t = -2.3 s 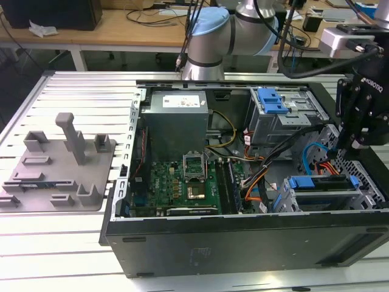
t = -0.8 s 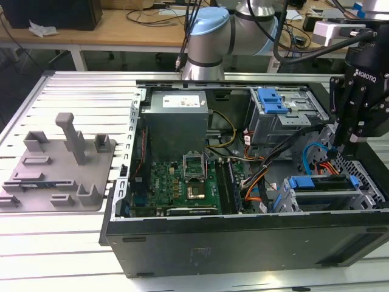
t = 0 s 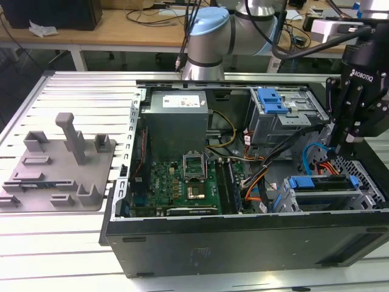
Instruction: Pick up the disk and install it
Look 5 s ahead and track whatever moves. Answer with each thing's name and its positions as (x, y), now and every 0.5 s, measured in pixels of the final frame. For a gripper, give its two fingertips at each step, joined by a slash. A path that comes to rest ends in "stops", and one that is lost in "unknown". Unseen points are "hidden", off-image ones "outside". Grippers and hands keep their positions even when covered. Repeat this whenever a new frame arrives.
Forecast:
gripper: (336, 143)/(344, 150) (333, 145)/(341, 152) (332, 146)/(340, 153) (332, 147)/(340, 153) (332, 147)/(340, 154) (334, 147)/(341, 154) (334, 148)/(342, 155) (334, 148)/(341, 155) (336, 151)/(339, 153) stops

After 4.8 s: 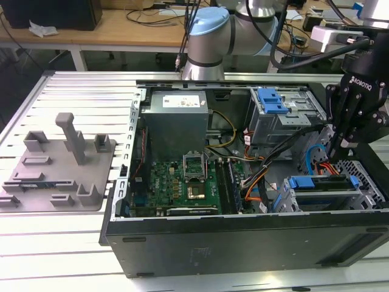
gripper: (337, 151)/(339, 154) (335, 152)/(337, 154) (336, 157)/(338, 159) (334, 160)/(336, 162) (333, 160)/(335, 163) (333, 162)/(335, 165) (333, 164)/(335, 167) (332, 165)/(334, 168) stops

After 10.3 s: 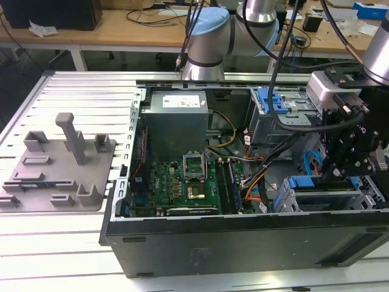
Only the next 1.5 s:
gripper: (328, 170)/(331, 174) (327, 166)/(333, 175) (330, 158)/(337, 168) (329, 153)/(336, 162)

